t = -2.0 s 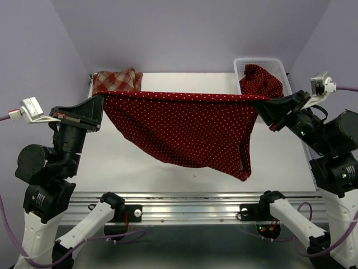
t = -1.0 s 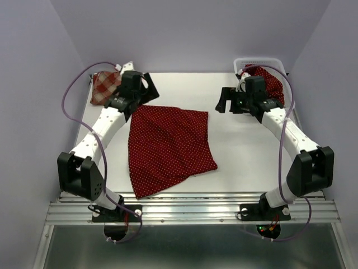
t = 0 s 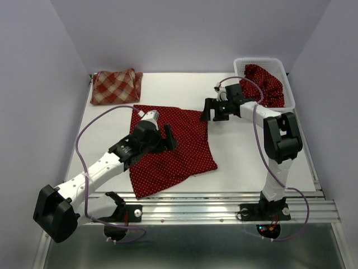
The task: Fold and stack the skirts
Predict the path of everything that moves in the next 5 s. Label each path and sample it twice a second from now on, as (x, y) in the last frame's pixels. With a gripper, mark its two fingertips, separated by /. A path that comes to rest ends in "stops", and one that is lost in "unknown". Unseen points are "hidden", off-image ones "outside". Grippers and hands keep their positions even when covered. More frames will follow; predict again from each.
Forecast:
red polka-dot skirt: (167, 146) (167, 146) (167, 146) (167, 146) (167, 146) (174, 137) (174, 136) (173, 136) (174, 136) (174, 135) (180, 123)
robot's left gripper: (161, 145)/(177, 143) (160, 147)/(177, 145) (160, 148)/(177, 145) (159, 149)/(176, 146) (157, 149)/(174, 146) (152, 141)/(170, 137) (152, 142)/(169, 138) (143, 172)/(160, 165) (151, 186)/(165, 180) (161, 186)/(161, 186) (161, 123)/(161, 123)
robot's right gripper: (199, 120)/(211, 120) (195, 123)/(206, 124) (197, 124)/(202, 124) (200, 123)/(204, 123) (199, 117)/(199, 117) (200, 92)/(200, 92) (200, 98)/(214, 100) (213, 129)/(228, 133) (213, 144)/(227, 148) (217, 147)/(217, 147) (222, 107)/(222, 107)

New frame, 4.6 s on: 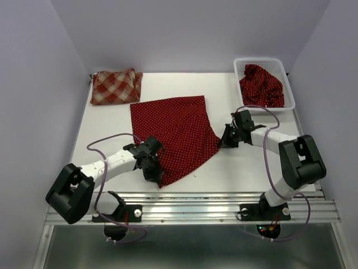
red polka-dot skirt: (175, 134) (181, 120) (180, 109) (173, 84) (184, 105) (181, 118) (181, 118) (181, 118) (181, 118) (183, 121) (186, 124)
robot's left gripper: (161, 181)/(161, 181) (152, 109)/(152, 109) (136, 64)/(136, 64) (129, 39)/(129, 39) (138, 129)/(151, 125) (124, 132)/(140, 124) (131, 150)/(145, 141) (137, 151)/(146, 144) (144, 147)/(144, 147) (138, 144)/(138, 144) (137, 126)/(137, 126)
robot's right gripper: (217, 146)/(217, 146) (229, 96)/(229, 96) (239, 69)/(239, 69) (226, 59)/(226, 59) (216, 142)/(228, 144) (216, 136)/(231, 135) (214, 145)/(230, 145) (211, 147)/(225, 147) (215, 150)/(215, 150) (223, 157)/(223, 157) (224, 163)/(224, 163)

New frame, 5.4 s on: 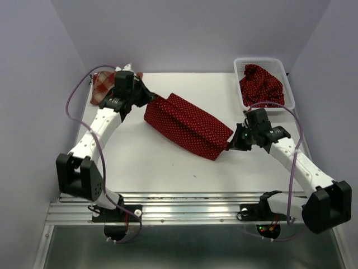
red polka-dot skirt: (189, 126) (187, 122) (188, 120) (188, 120) (189, 120) (189, 131) (191, 137) (191, 137) (189, 136) (191, 136) (194, 136)
robot's left gripper: (154, 96)/(154, 96) (166, 88)/(166, 88) (160, 89)/(174, 83) (146, 110)/(162, 106) (150, 122)/(150, 122) (154, 151)/(154, 151) (145, 157)/(161, 148) (144, 143)/(159, 135) (157, 142)/(161, 140) (161, 142)/(163, 141) (168, 143)/(170, 142)
robot's right gripper: (229, 147)/(229, 147) (232, 136)/(232, 136) (229, 124)/(237, 127) (222, 130)/(237, 136) (221, 134)/(235, 140) (223, 134)/(238, 140) (224, 134)/(239, 139) (221, 131)/(235, 135) (223, 138)/(224, 138) (229, 126)/(229, 126) (224, 119)/(224, 119)

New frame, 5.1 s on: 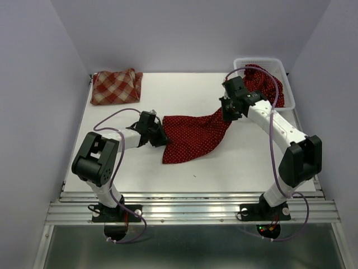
red polka-dot skirt: (194, 136) (194, 138) (192, 140) (189, 141) (189, 141) (189, 141) (185, 142) (184, 144) (181, 145) stops
robot's left gripper: (167, 143)/(171, 141) (169, 131)/(178, 128) (199, 148)/(199, 148) (203, 150)/(203, 150) (195, 148)/(195, 148) (169, 153)/(169, 153) (171, 156)/(171, 156) (171, 156)/(171, 156) (159, 156)/(163, 154) (141, 158)/(157, 150) (131, 161)/(147, 150)
robot's right gripper: (225, 120)/(225, 120) (230, 130)/(230, 130) (227, 126)/(227, 126) (205, 127)/(205, 127) (196, 132)/(196, 132) (196, 133)/(196, 133) (185, 135)/(185, 135) (176, 142)/(176, 142) (164, 149)/(176, 144) (166, 145)/(179, 138) (161, 157)/(174, 150)

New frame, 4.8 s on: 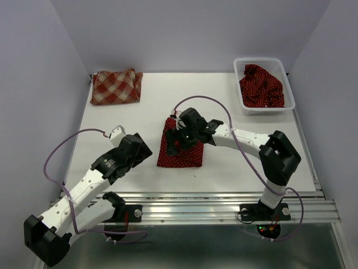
red polka-dot skirt: (181, 145) (178, 145) (178, 144) (178, 143) (180, 148) (181, 153) (181, 155) (182, 153) (177, 139) (153, 113) (135, 97)
robot's left gripper: (132, 160)/(148, 150) (131, 161)/(147, 150) (137, 162)/(152, 151) (149, 168)/(163, 158) (153, 167)/(166, 158) (150, 168)/(164, 158) (156, 168)/(169, 158) (164, 161)/(164, 160) (159, 133)/(159, 133) (141, 102)/(141, 102) (122, 87)/(122, 87)
robot's right gripper: (166, 154)/(179, 148) (153, 162)/(166, 154) (152, 153)/(166, 145) (178, 117)/(192, 114) (183, 132)/(197, 131) (190, 147)/(203, 150) (193, 140)/(208, 143) (195, 139)/(210, 141) (199, 135)/(215, 136) (206, 133)/(223, 133) (208, 132)/(226, 131)

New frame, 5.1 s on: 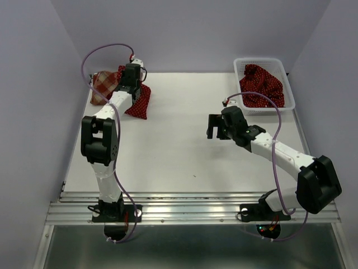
red polka-dot skirt: (133, 95) (129, 82) (127, 73) (130, 71) (143, 72) (143, 75) (130, 76) (125, 79) (123, 83) (121, 86) (121, 86)
robot's left gripper: (121, 85)/(121, 85) (120, 69)/(120, 69) (120, 56)/(120, 56) (121, 59)/(121, 59) (134, 60)/(134, 60) (135, 65)/(135, 65) (121, 68)/(121, 68) (112, 77)/(112, 77) (106, 75)/(106, 75) (91, 77)/(108, 75) (89, 66)/(107, 63)

